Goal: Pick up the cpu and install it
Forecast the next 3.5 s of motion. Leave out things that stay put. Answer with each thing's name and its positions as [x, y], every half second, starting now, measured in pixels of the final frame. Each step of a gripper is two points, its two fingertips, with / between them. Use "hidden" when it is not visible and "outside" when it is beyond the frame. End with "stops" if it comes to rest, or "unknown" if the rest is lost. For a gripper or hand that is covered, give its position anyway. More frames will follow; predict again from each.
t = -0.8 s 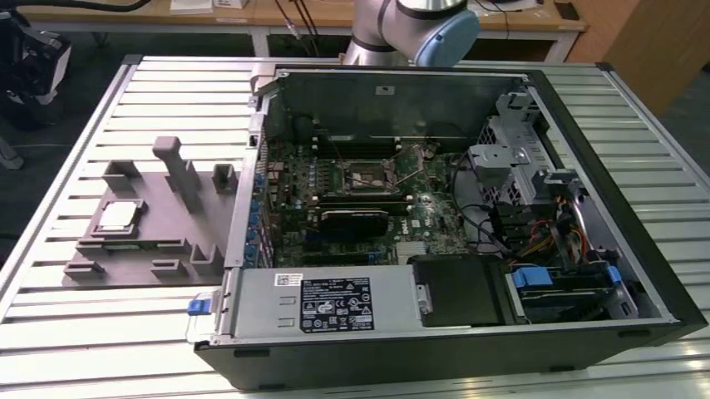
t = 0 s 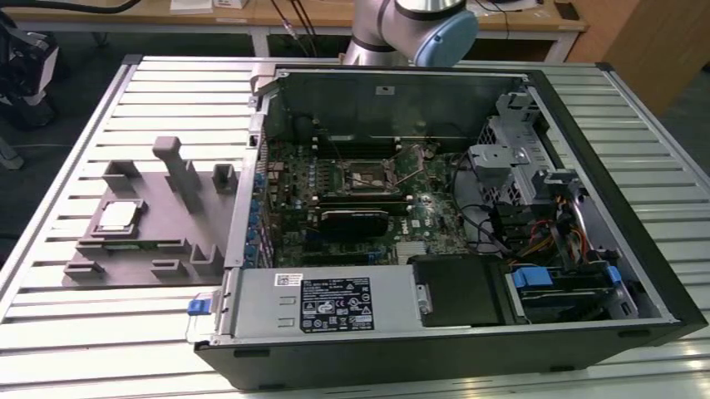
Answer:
gripper: [46, 118]/[46, 118] [39, 119]/[39, 119] [32, 119]/[32, 119] [28, 120]/[28, 120] [32, 120]/[32, 120] [39, 125]/[39, 125] [51, 131]/[50, 131] [61, 136]/[61, 136]

